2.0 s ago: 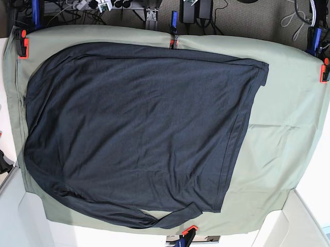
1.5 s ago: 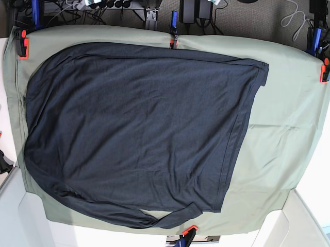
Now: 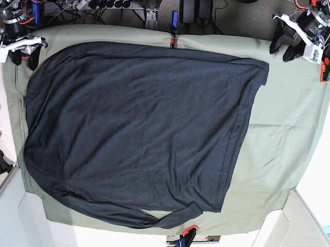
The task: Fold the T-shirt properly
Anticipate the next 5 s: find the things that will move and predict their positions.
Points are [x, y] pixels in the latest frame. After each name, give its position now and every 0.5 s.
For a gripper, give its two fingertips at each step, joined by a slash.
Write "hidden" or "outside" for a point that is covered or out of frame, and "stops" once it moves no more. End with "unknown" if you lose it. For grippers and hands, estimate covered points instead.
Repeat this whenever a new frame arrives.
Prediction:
dark navy long-sleeved T-shirt: [138, 129] [138, 129] [138, 129] [138, 129] [138, 129] [138, 129] [138, 141] [136, 149] [133, 157] [132, 161] [132, 161]
robot's left gripper: [282, 58]/[268, 50] [270, 70]/[254, 62] [261, 70]/[245, 61] [261, 70]/[245, 61] [261, 69]/[245, 60] [264, 67]/[263, 67] [280, 88]/[278, 87] [265, 124]/[264, 123] [252, 147]/[251, 146] [250, 151]/[238, 146] [262, 162]/[251, 157]
robot's right gripper: [29, 67]/[16, 62] [30, 69]/[18, 64] [33, 68]/[20, 64] [49, 71]/[36, 69] [49, 67]/[35, 64] [34, 65]/[34, 65] [22, 90]/[21, 90] [27, 116]/[27, 116] [34, 137]/[34, 136] [48, 145]/[39, 141] [34, 153]/[23, 146]

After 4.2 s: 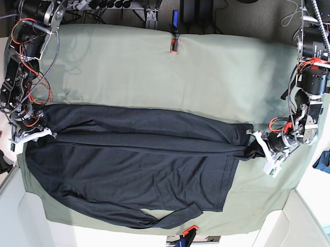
dark navy long-sleeved T-shirt: [132, 161] [132, 161] [132, 161] [132, 161] [132, 161] [132, 161] [132, 161] [136, 155] [142, 145] [148, 136] [150, 128]
robot's left gripper: [248, 152]/[247, 152] [252, 152]/[241, 147] [256, 158]/[245, 151] [256, 129]/[245, 123] [258, 125]/[247, 120] [258, 125]/[247, 120] [253, 134]/[242, 132] [236, 136]/[225, 133] [251, 129]/[250, 128] [273, 109]/[272, 108] [279, 79]/[278, 78]
robot's right gripper: [40, 144]/[39, 144] [46, 149]/[35, 142] [30, 148]/[19, 141] [27, 110]/[18, 103] [34, 120]/[24, 113] [34, 121]/[24, 114] [42, 120]/[31, 115] [49, 122]/[38, 116] [43, 117]/[42, 116] [42, 90]/[40, 90] [41, 64]/[40, 64]

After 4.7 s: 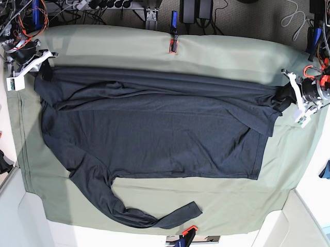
dark navy long-sleeved T-shirt: [150, 132] [150, 125] [150, 118] [151, 115] [151, 115] [151, 115] [151, 115] [153, 113] [156, 110] [151, 102] [145, 95]
robot's left gripper: [279, 96]/[278, 95] [275, 75]/[274, 74] [281, 80]/[271, 72] [298, 98]/[288, 92] [304, 130]/[293, 124] [289, 157]/[279, 155] [264, 159]/[254, 159] [262, 154]/[261, 154] [285, 163]/[284, 163] [290, 116]/[289, 115] [273, 91]/[267, 87]
robot's right gripper: [43, 78]/[41, 78] [41, 63]/[39, 63] [42, 62]/[31, 62] [17, 87]/[7, 86] [29, 137]/[20, 135] [50, 144]/[41, 141] [55, 142]/[46, 139] [52, 139]/[52, 139] [45, 134]/[45, 134] [38, 105]/[38, 105] [39, 85]/[29, 85]

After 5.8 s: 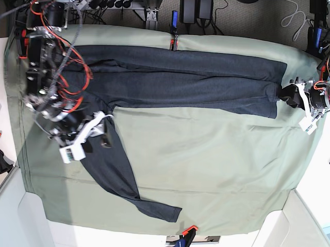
dark navy long-sleeved T-shirt: [145, 95] [145, 95] [145, 94] [149, 89] [152, 86] [153, 85] [153, 85] [153, 85] [153, 85] [157, 84] [157, 82]
robot's left gripper: [287, 101]/[278, 95] [287, 103]/[278, 96] [287, 103]/[278, 96] [296, 112]/[287, 107] [293, 117]/[284, 111] [243, 133]/[230, 121] [171, 149]/[157, 142] [137, 142]/[122, 135] [139, 141]/[138, 140] [188, 123]/[187, 122] [193, 89]/[190, 85]
robot's right gripper: [105, 147]/[89, 152] [118, 147]/[103, 155] [99, 149]/[98, 149] [116, 144]/[116, 144] [112, 102]/[111, 102] [82, 106]/[57, 111] [48, 94]/[25, 94] [48, 86]/[25, 86] stops

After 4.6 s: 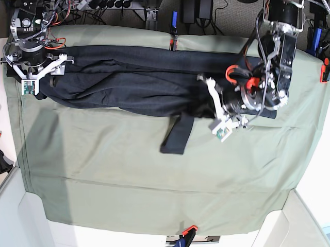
robot's left gripper: [191, 112]/[190, 111] [197, 89]/[187, 78] [199, 137]/[185, 125] [203, 137]/[189, 130] [189, 131]/[178, 125] [210, 144]/[207, 142] [265, 114]/[262, 112] [272, 88]/[269, 87] [290, 91]/[276, 86] [299, 96]/[287, 97] [282, 91]/[275, 95]
robot's right gripper: [47, 89]/[24, 88] [47, 88]/[24, 88] [48, 89]/[25, 89] [49, 88]/[26, 88] [49, 88]/[26, 88] [49, 88]/[26, 88] [49, 90]/[26, 90] [49, 90]/[26, 90] [49, 91]/[26, 90] [43, 95]/[43, 95] [44, 95]/[43, 95]

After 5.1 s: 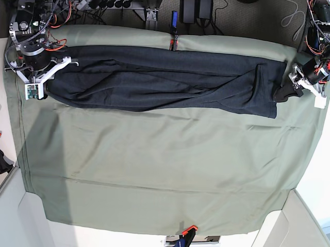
dark navy long-sleeved T-shirt: [157, 80] [157, 80] [161, 80] [171, 82] [181, 84] [174, 83] [173, 83] [173, 83] [173, 83] [165, 83] [132, 83]
robot's left gripper: [278, 90]/[271, 93] [260, 81]/[252, 81] [271, 88]/[270, 88] [305, 117]/[303, 117] [252, 116]/[250, 115] [216, 88]/[209, 76] [203, 91]/[190, 70] [184, 95]/[172, 73] [197, 105]/[183, 85] [224, 124]/[209, 106] [240, 130]/[223, 114]
robot's right gripper: [44, 95]/[43, 95] [44, 95]/[43, 95] [44, 95]/[44, 95] [44, 96]/[44, 96] [44, 96]/[44, 96] [58, 94]/[40, 94] [85, 77]/[65, 77] [95, 75]/[75, 76] [98, 80]/[80, 79] [85, 86]/[84, 86] [28, 98]/[27, 98]

